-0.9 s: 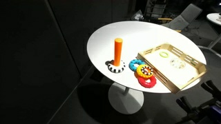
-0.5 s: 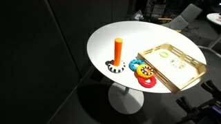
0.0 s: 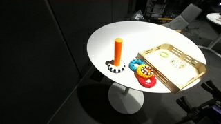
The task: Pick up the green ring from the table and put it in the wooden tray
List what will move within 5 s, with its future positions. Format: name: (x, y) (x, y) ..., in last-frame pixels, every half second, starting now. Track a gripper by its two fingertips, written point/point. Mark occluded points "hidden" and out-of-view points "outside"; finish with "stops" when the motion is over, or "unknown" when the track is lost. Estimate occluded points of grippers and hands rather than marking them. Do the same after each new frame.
gripper: outside outside outside outside outside outside/(218, 41) (219, 51)/(204, 51) (209, 56)/(196, 56) (202, 58)/(190, 59) (198, 58)/(186, 59) (198, 58)/(187, 59)

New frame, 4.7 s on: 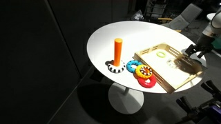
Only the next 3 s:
dark green ring: (196, 63) (196, 63) (196, 63) (197, 63) (198, 62) (197, 58) (190, 48)
gripper: (198, 58)/(186, 59) (199, 58)/(187, 59) (200, 61)/(188, 62) (198, 61)/(190, 62) (200, 61)/(192, 62) (200, 56)/(191, 57) (193, 47)/(184, 47)

